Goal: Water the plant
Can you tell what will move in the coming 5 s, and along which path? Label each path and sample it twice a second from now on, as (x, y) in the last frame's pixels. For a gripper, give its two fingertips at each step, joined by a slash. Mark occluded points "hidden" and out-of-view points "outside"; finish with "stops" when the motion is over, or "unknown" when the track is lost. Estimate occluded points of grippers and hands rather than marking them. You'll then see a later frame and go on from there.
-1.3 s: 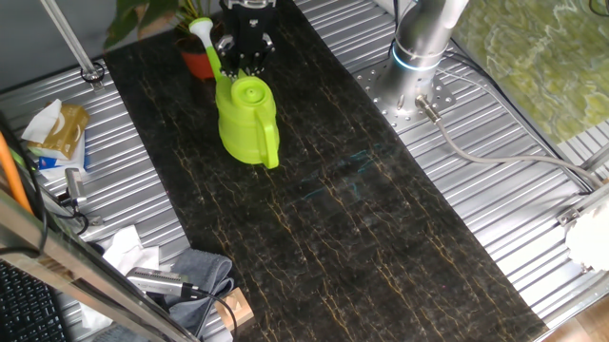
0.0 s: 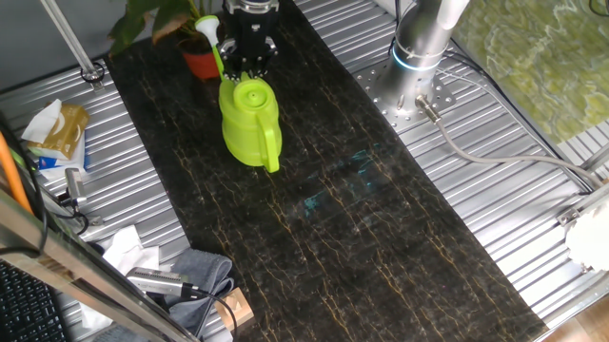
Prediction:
green watering can: (247, 112) (249, 114) (251, 116) (254, 121) (258, 127) (259, 132) (255, 143) (251, 153) (249, 160) (248, 165) (248, 172)
gripper: (246, 87)/(239, 88) (249, 88)/(242, 89) (251, 92)/(244, 93) (255, 99)/(248, 100) (257, 106)/(250, 107) (257, 111)/(250, 113) (252, 121)/(245, 123) (248, 132)/(241, 134) (247, 140)/(239, 142) (245, 148)/(238, 150) (246, 154)/(238, 157)

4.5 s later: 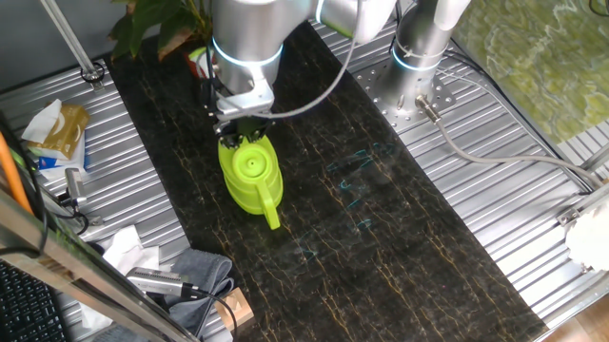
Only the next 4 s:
green watering can: (248, 165) (248, 172) (249, 176) (250, 176) (250, 177) stops
gripper: (245, 146)/(238, 148) (246, 152)/(239, 155) (246, 158)/(239, 160) (248, 158)/(241, 161) stops

